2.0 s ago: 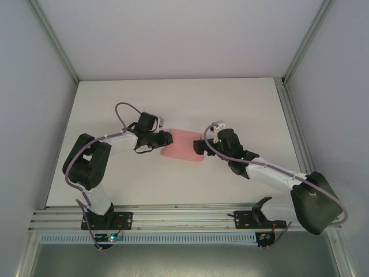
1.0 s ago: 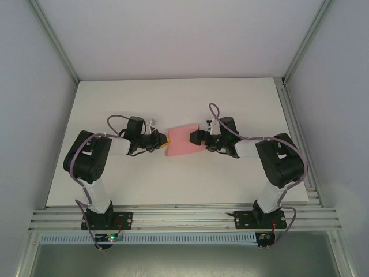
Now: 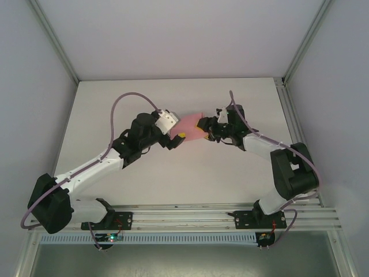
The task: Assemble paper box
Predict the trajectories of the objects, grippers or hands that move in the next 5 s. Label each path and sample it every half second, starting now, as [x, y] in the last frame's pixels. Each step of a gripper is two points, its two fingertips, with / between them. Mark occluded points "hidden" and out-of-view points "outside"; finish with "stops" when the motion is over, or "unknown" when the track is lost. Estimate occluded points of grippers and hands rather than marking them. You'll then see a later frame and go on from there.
pink paper box: [188, 128] [188, 126] [190, 126] [183, 130] [179, 147] [177, 155] stops
robot's left gripper: [168, 114]/[184, 131] [180, 123]/[187, 141] [182, 122]/[186, 133] [178, 126]/[182, 134] [174, 145]/[175, 153] [174, 149]/[175, 156] [175, 149]/[176, 156] [175, 149]/[176, 156] [174, 148]/[176, 156] [174, 148]/[176, 155] [175, 142]/[179, 154]
robot's right gripper: [195, 124]/[198, 130] [196, 122]/[198, 129] [196, 122]/[198, 131] [213, 112]/[220, 123] [208, 130]/[221, 121] [195, 145]/[200, 140] [196, 148]/[199, 145] [195, 146]/[196, 146] [192, 144]/[192, 144] stops

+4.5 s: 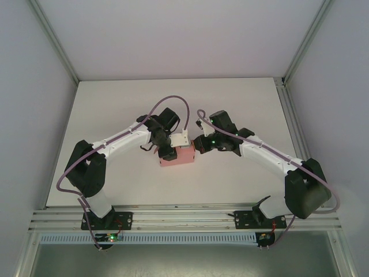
pink paper box: [176, 155] [176, 155] [178, 156] [177, 152] [177, 149] [178, 146] [179, 144] [182, 141] [185, 138] [186, 136] [184, 135]
robot's left gripper: [174, 148]/[176, 155] [175, 141]/[179, 154] [155, 130]/[168, 141] [153, 151]/[164, 157] [155, 152]/[166, 157] [156, 147]/[165, 150] [159, 144]/[167, 145] [164, 139]/[172, 139] [167, 135]/[174, 135] stops
robot's right gripper: [193, 144]/[193, 144] [192, 144]/[192, 144] [193, 145]/[193, 145] [194, 142]/[194, 142] [189, 137]/[189, 137] [191, 136]/[191, 136] [194, 140]/[194, 140] [199, 135]/[199, 135] [201, 138]/[202, 138] [201, 132]/[201, 132] [200, 130]/[201, 130]

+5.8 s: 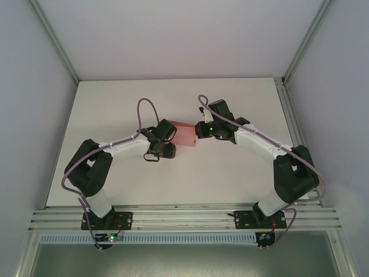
pink paper box: [181, 133] [181, 132] [181, 130] [181, 128] [182, 126] [182, 127] [182, 129] [179, 131] stops
robot's left gripper: [166, 151]/[173, 151] [160, 142]/[178, 144] [155, 130]/[168, 129] [164, 123]/[171, 122] [166, 121]/[171, 120] [165, 122]/[171, 120] [151, 125]/[164, 125] [156, 119]/[163, 121] [156, 117]/[161, 119] [161, 119]/[161, 120] [162, 121]/[162, 121]
robot's right gripper: [195, 130]/[196, 130] [196, 129]/[196, 129] [196, 130]/[196, 130] [195, 129]/[195, 129] [195, 125]/[195, 125] [195, 128]/[196, 128] [197, 128]/[197, 128] [195, 128]/[195, 128] [195, 129]/[195, 129] [195, 129]/[195, 129] [194, 125]/[204, 124]

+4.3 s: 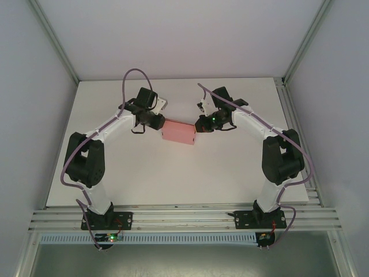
robot's left gripper: [158, 119]/[162, 120] [162, 120]/[162, 120] [161, 123]/[162, 123] [162, 123]/[162, 123] [163, 120]/[163, 120] [158, 120]/[162, 120] [150, 109]/[156, 113] [157, 106]/[162, 111] [161, 109]/[161, 109] [161, 112]/[163, 114] [162, 108]/[163, 109]
robot's right gripper: [195, 129]/[195, 129] [196, 128]/[199, 127] [182, 121]/[199, 119] [179, 133]/[195, 133] [182, 126]/[192, 127] stops

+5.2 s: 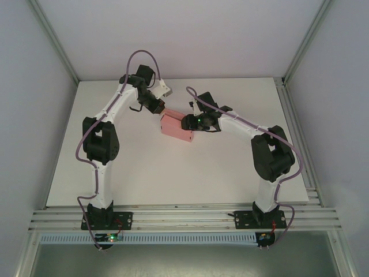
pink paper box: [178, 125] [178, 126] [178, 126] [177, 128] [184, 129] [189, 134] [191, 139] [190, 143] stops
robot's left gripper: [163, 109]/[163, 109] [163, 112]/[163, 112] [163, 113]/[163, 113] [161, 116]/[162, 116] [165, 120]/[165, 121] [171, 124]/[171, 124] [176, 126]/[176, 126] [177, 126]/[177, 127] [177, 126]/[177, 126] [178, 127]/[178, 127] [177, 130]/[177, 130]
robot's right gripper: [184, 125]/[191, 125] [184, 125]/[191, 125] [184, 125]/[191, 125] [184, 125]/[191, 125] [190, 123]/[202, 121] [193, 125]/[206, 122] [202, 129]/[212, 126] [204, 138]/[213, 135] [208, 142]/[214, 141] [209, 141]/[209, 141] [208, 138]/[208, 138]

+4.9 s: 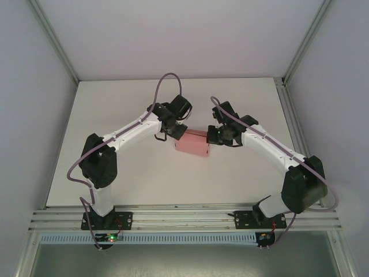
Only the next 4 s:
robot's left gripper: [177, 130]/[177, 130] [176, 130]/[177, 130] [175, 129]/[175, 129] [177, 130]/[177, 130] [177, 130]/[178, 130] [180, 131]/[180, 131] [180, 131]/[180, 132] [177, 134]/[183, 138] [155, 124]/[176, 127]
robot's right gripper: [209, 138]/[209, 138] [207, 138]/[207, 138] [204, 137]/[204, 137] [206, 142]/[206, 142] [204, 148]/[204, 148] [206, 152]/[206, 152] [205, 155]/[205, 155] [207, 152]/[207, 152] [205, 151]/[206, 151]

